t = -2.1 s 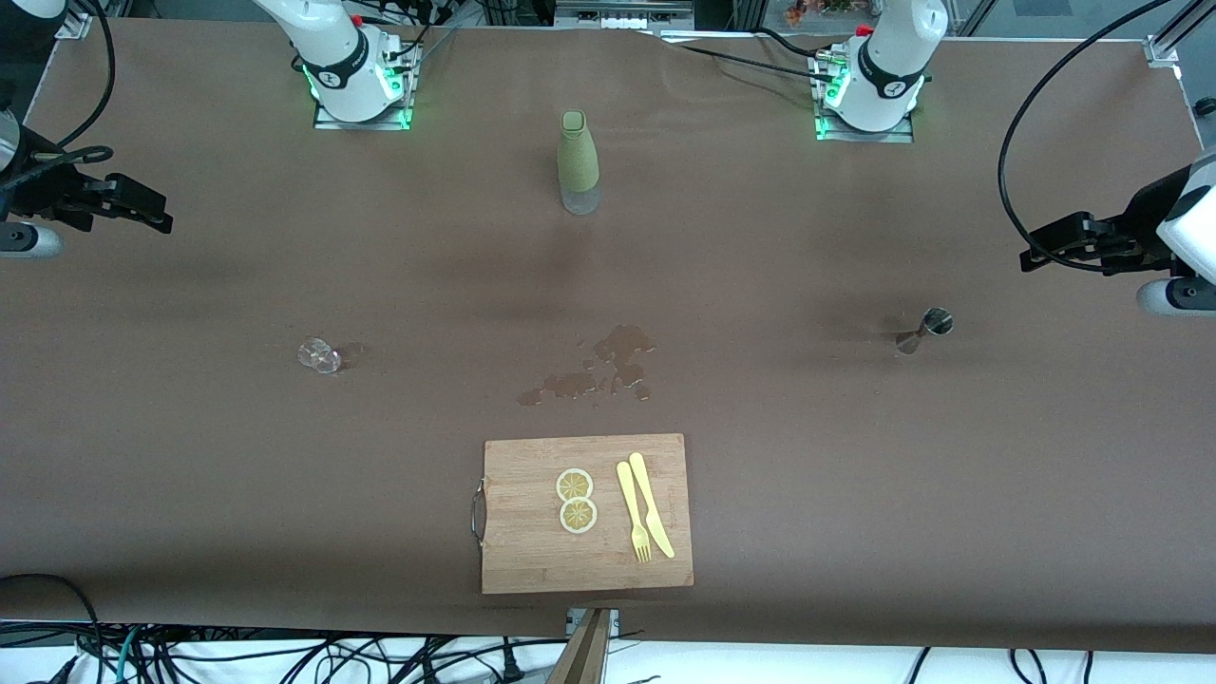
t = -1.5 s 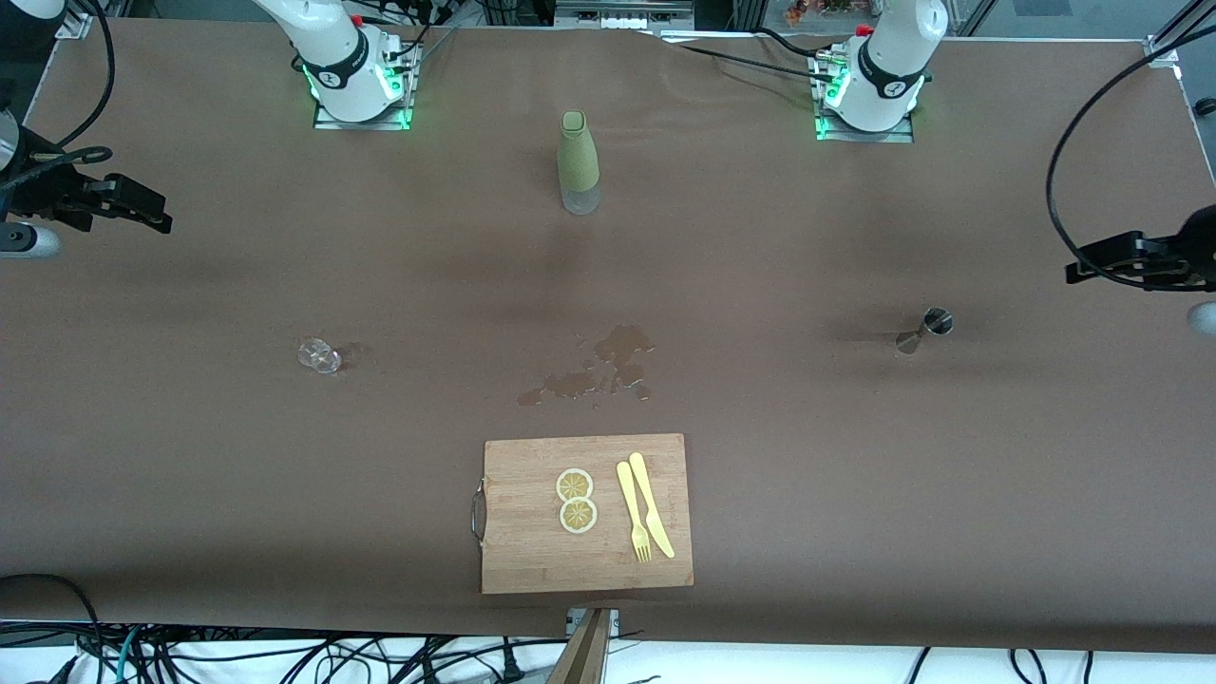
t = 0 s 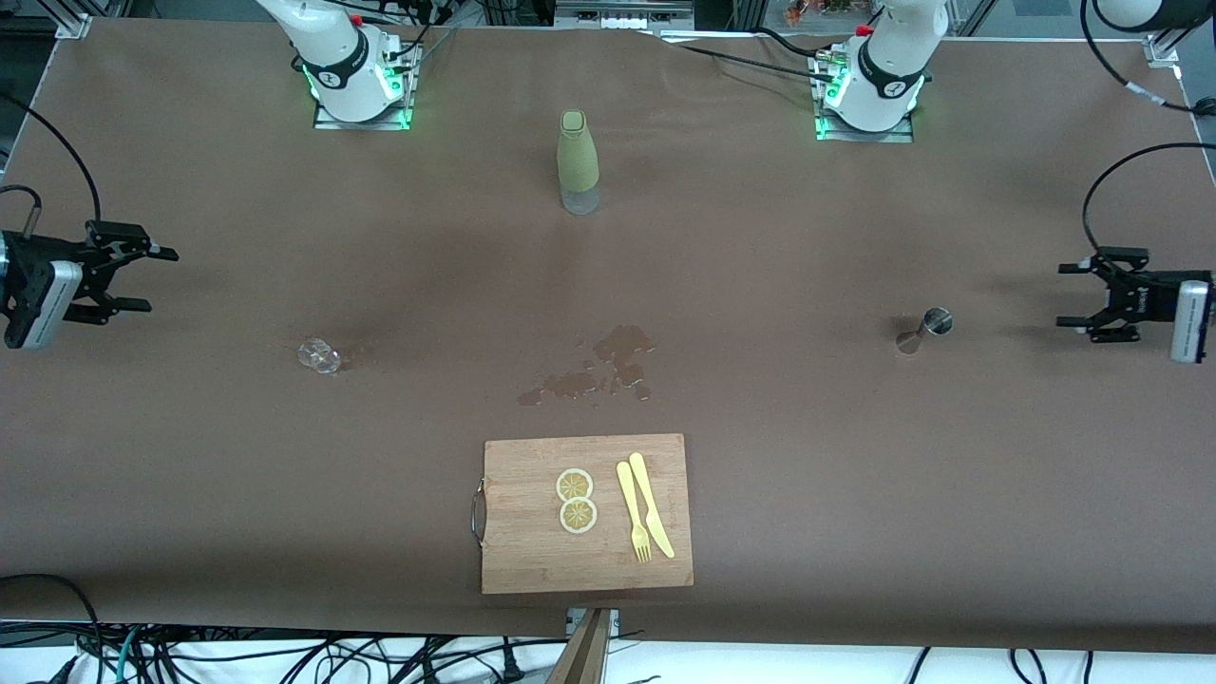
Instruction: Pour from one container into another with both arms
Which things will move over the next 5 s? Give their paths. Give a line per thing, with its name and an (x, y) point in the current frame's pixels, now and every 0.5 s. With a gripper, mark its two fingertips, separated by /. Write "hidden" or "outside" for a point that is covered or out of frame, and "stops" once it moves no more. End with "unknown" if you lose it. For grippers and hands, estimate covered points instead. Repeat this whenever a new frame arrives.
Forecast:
small clear glass: (321, 355) (321, 355) (321, 355) (321, 355) (321, 355) (320, 352) (335, 356) (386, 363) (452, 372) (519, 379) (548, 363)
metal jigger: (925, 331) (925, 331) (925, 331) (925, 331) (925, 330) (924, 326) (914, 331) (865, 355) (763, 367) (649, 365) (612, 365)
robot's left gripper: (1058, 272)/(1056, 320) (999, 286)/(996, 337) (948, 301)/(946, 350) (925, 303)/(922, 350) (920, 304)/(916, 348) (912, 319)/(911, 330) (908, 328)/(908, 338) (864, 351)/(863, 362) (741, 364)/(739, 376) (652, 355)/(650, 367) (611, 354)/(609, 365)
robot's right gripper: (150, 305)/(175, 258) (223, 354)/(231, 302) (287, 384)/(296, 335) (323, 390)/(329, 342) (340, 380)/(342, 337) (349, 359)/(349, 351) (364, 357)/(363, 351) (422, 357)/(420, 350) (490, 374)/(488, 367) (547, 380)/(547, 372) (571, 364)/(571, 356)

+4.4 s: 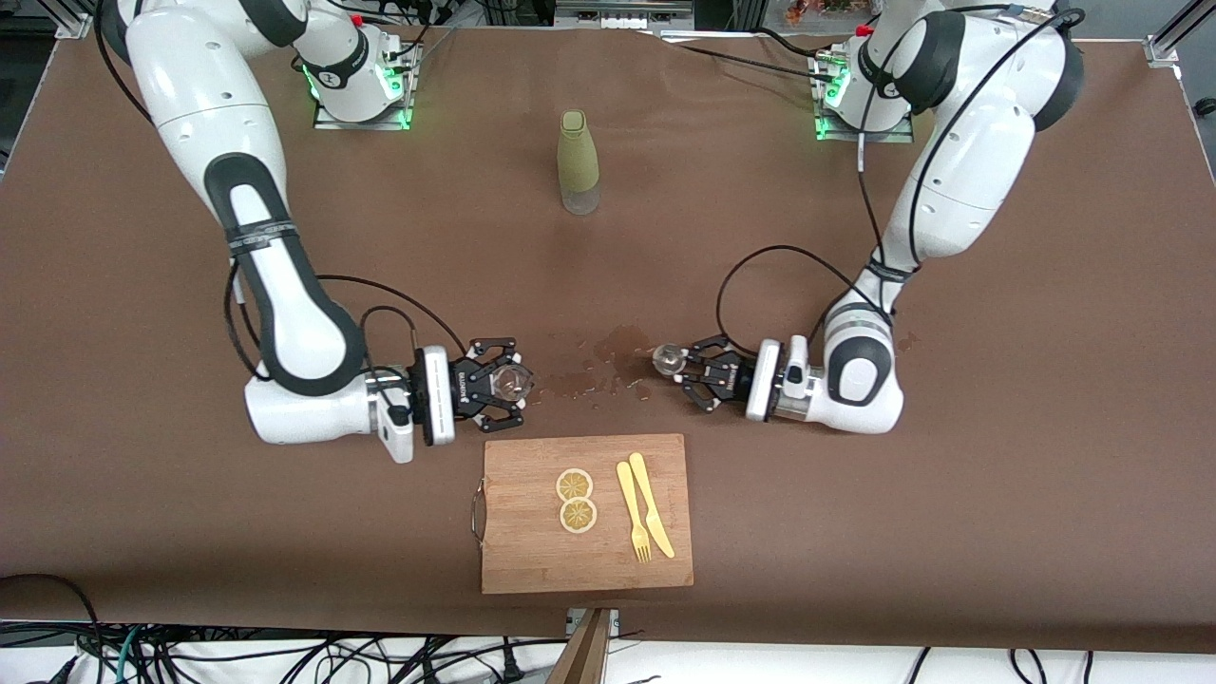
small clear glass: (509, 382) (545, 365) (548, 355) (556, 349) (567, 346) (570, 346) (570, 346) (567, 349) (555, 359) (494, 373) (391, 380)
metal jigger: (661, 367) (616, 365) (590, 358) (584, 359) (582, 357) (581, 357) (581, 357) (581, 358) (590, 367) (643, 386) (756, 382)
robot's left gripper: (661, 356)/(659, 367) (615, 354)/(612, 366) (589, 346)/(586, 358) (585, 350)/(583, 362) (580, 348)/(578, 359) (580, 349)/(578, 360) (580, 349)/(578, 360) (580, 349)/(579, 361) (585, 354)/(583, 365) (632, 382)/(631, 394) (750, 378)/(748, 389)
robot's right gripper: (542, 381)/(541, 373) (571, 366)/(571, 358) (562, 361)/(561, 354) (559, 356)/(559, 348) (561, 351)/(560, 344) (559, 351)/(559, 344) (560, 350)/(559, 343) (560, 358)/(560, 350) (566, 364)/(566, 356) (520, 379)/(520, 371) (417, 378)/(416, 370)

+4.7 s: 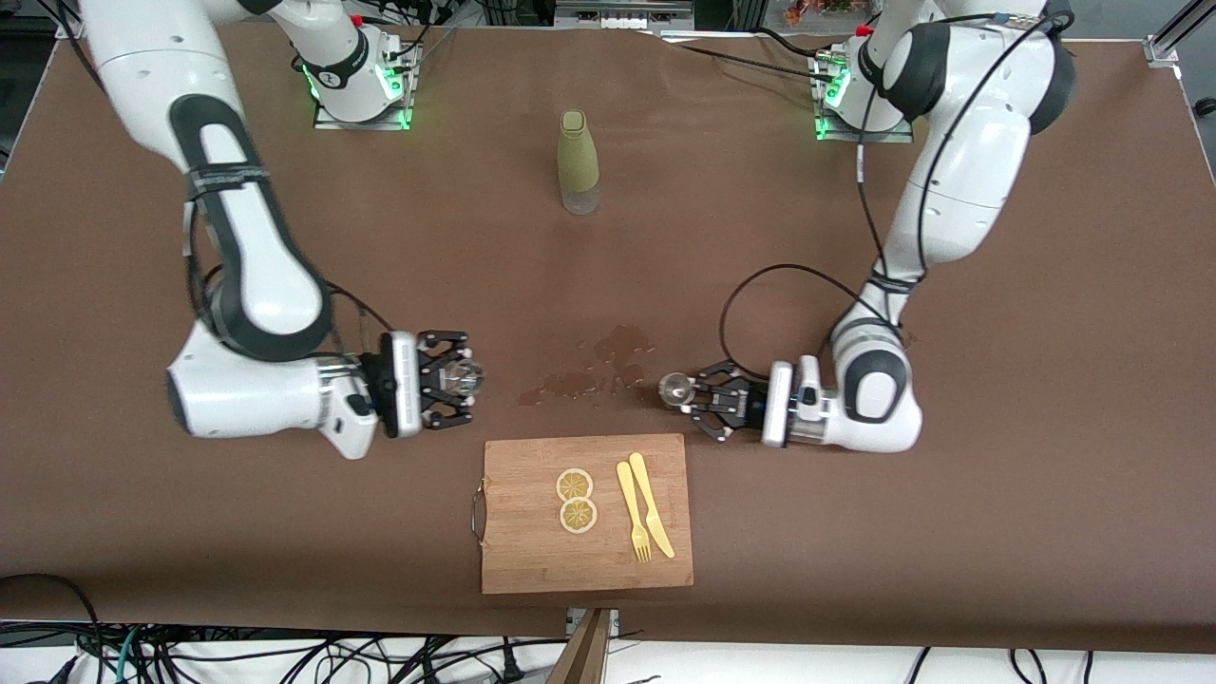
small clear glass: (462, 378) (354, 382) (338, 377) stops
metal jigger: (671, 393) (800, 376) (883, 350) (929, 329) stops
robot's left gripper: (669, 386)/(668, 398) (791, 370)/(788, 382) (882, 347)/(880, 358) (923, 323)/(921, 333) (920, 316)/(918, 326) (917, 320)/(915, 330) (925, 324)/(920, 349) (990, 321)/(979, 370) (1026, 321)/(1042, 362) (1073, 310)/(1124, 359) (1109, 298)/(1189, 322)
robot's right gripper: (486, 380)/(485, 372) (385, 381)/(384, 373) (360, 383)/(360, 376) (371, 378)/(371, 368) (353, 395)/(353, 350) (289, 387)/(288, 337) (221, 368)/(222, 315) (165, 335)/(190, 288) (134, 276)/(197, 257) (83, 238)/(156, 239) (68, 235)/(141, 238)

